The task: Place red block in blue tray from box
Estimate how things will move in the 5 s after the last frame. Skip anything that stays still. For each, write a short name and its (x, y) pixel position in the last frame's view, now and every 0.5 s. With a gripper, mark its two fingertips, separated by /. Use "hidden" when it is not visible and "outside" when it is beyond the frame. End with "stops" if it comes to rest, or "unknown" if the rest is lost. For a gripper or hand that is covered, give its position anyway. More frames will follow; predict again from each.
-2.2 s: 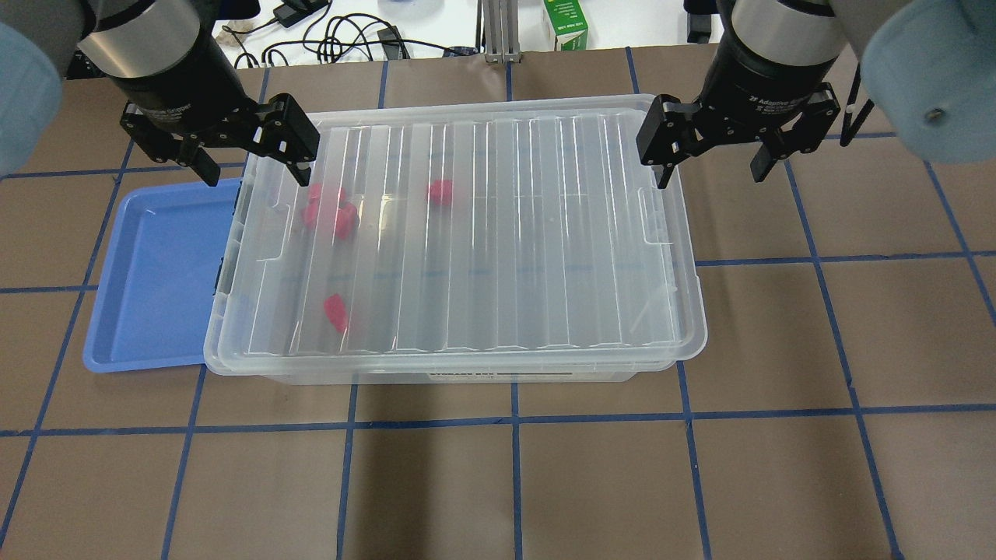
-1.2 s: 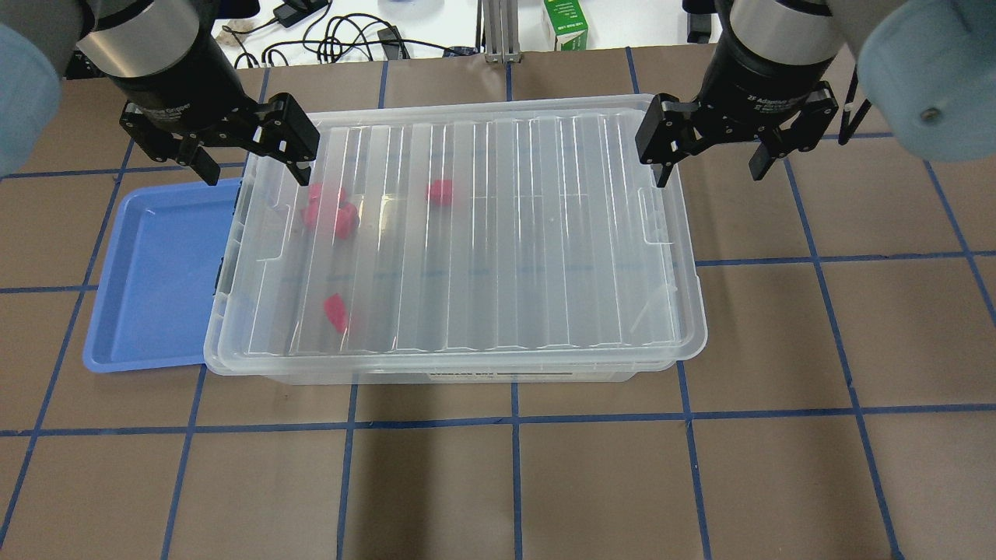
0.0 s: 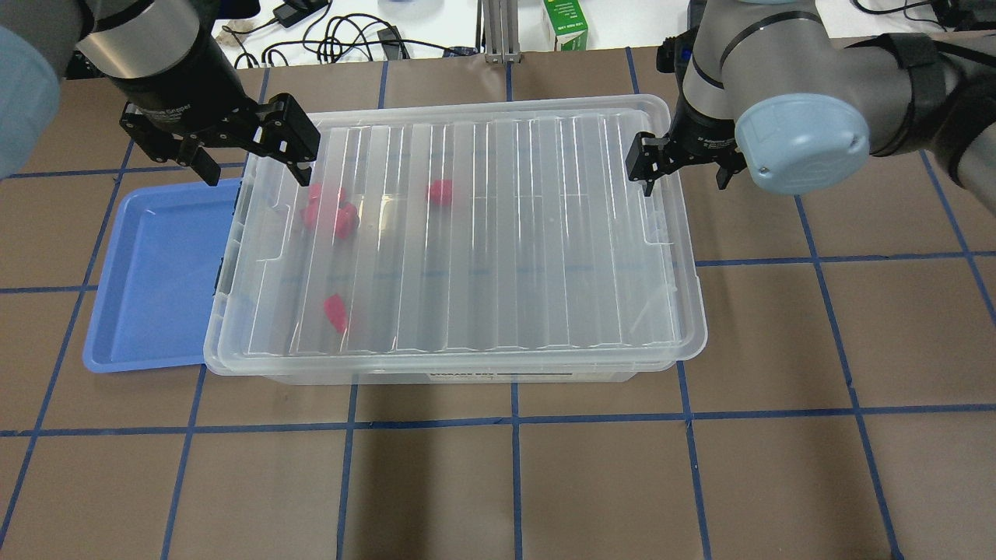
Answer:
clear plastic box lid: (458, 232) (467, 232) (504, 229) (544, 227) (583, 224) (596, 224) (606, 224) stops
robot's left gripper: (221, 179)/(304, 178) (221, 178)/(304, 178) (222, 178)/(305, 178) (222, 178)/(305, 178) (222, 178)/(305, 178) (222, 178)/(305, 178) (222, 179)/(305, 178) (232, 191)/(312, 188) (277, 228)/(345, 209) (301, 277)/(361, 253) (303, 294)/(361, 270)
robot's right gripper: (653, 185)/(721, 180) (667, 203)/(733, 198) (715, 208)/(782, 197) (772, 202)/(840, 190) (803, 200)/(874, 191) (816, 197)/(887, 190) (832, 172)/(908, 164) (783, 129)/(865, 125) (652, 143)/(738, 148) (642, 155)/(727, 161) (645, 157)/(729, 164)

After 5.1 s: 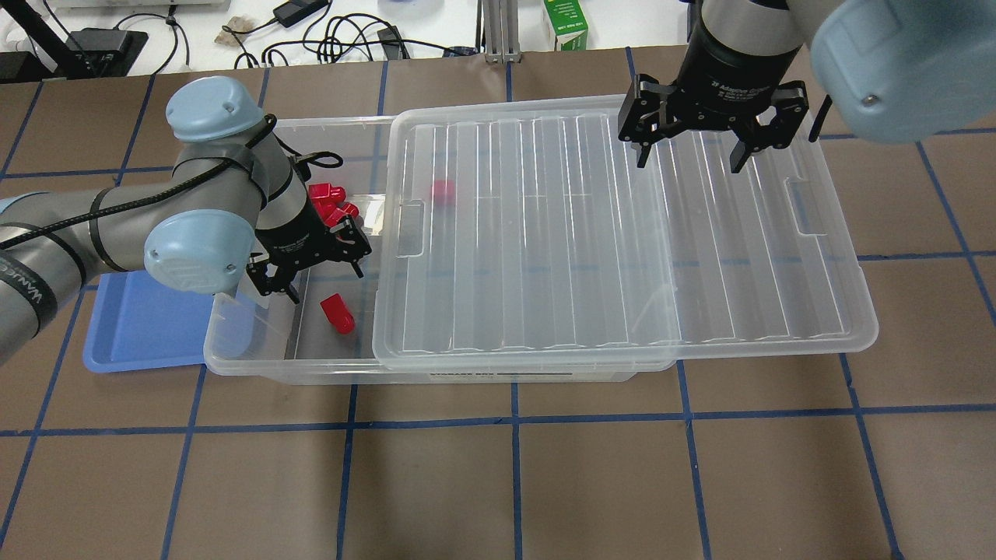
clear plastic box lid: (612, 224) (612, 224) (612, 224) (612, 224) (612, 224) (612, 224) (612, 224) (612, 224) (608, 224) (603, 224) (572, 226)
red block: (336, 313) (336, 313) (337, 314) (333, 307) (313, 272) (293, 236) (258, 204) (176, 203) (168, 228) (172, 252) (174, 268)
robot's left gripper: (301, 297)/(358, 274) (302, 317)/(357, 292) (309, 328)/(363, 305) (318, 336)/(367, 314) (333, 319)/(354, 311) (312, 269)/(334, 262) (257, 208)/(283, 205) (169, 207)/(192, 206) (152, 246)/(172, 245) (155, 271)/(173, 270) (147, 250)/(190, 245)
robot's right gripper: (646, 157)/(730, 163) (648, 157)/(732, 163) (647, 157)/(731, 164) (647, 158)/(731, 164) (646, 158)/(730, 165) (649, 156)/(733, 163) (748, 129)/(833, 133) (871, 157)/(949, 152) (882, 219)/(953, 208) (868, 235)/(937, 225) (812, 232)/(877, 224)

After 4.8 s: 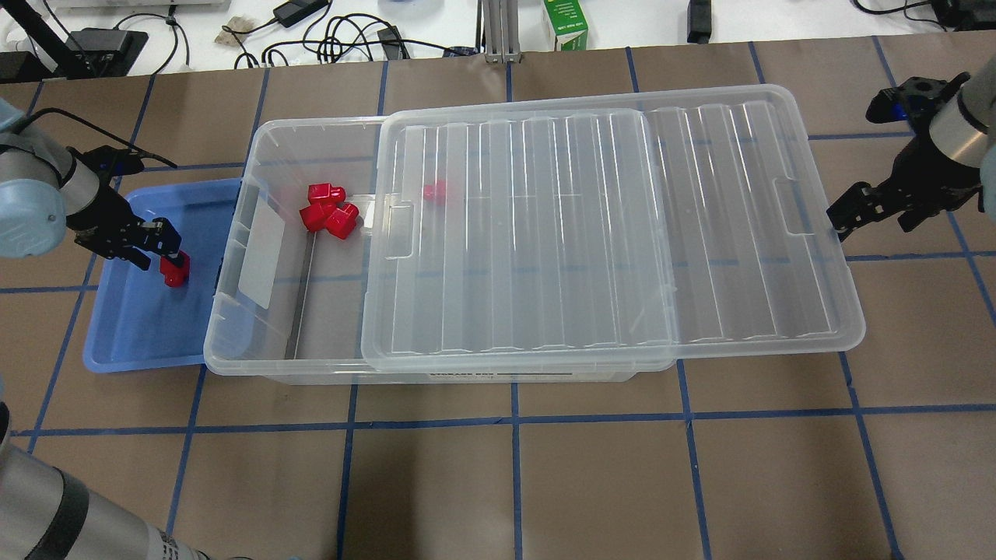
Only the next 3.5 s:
clear plastic box lid: (601, 224) (523, 229) (481, 231) (467, 232) stops
robot's left gripper: (151, 265)/(181, 263) (142, 204)/(200, 197) (187, 156)/(260, 152) (248, 167)/(326, 168) (231, 184)/(310, 185) (223, 194)/(304, 195) (216, 187)/(298, 189) (213, 184)/(295, 185)
robot's right gripper: (837, 233)/(902, 224) (756, 225)/(821, 217) (700, 221)/(764, 212) (702, 204)/(768, 195) (704, 148)/(782, 138) (640, 147)/(724, 142) stops

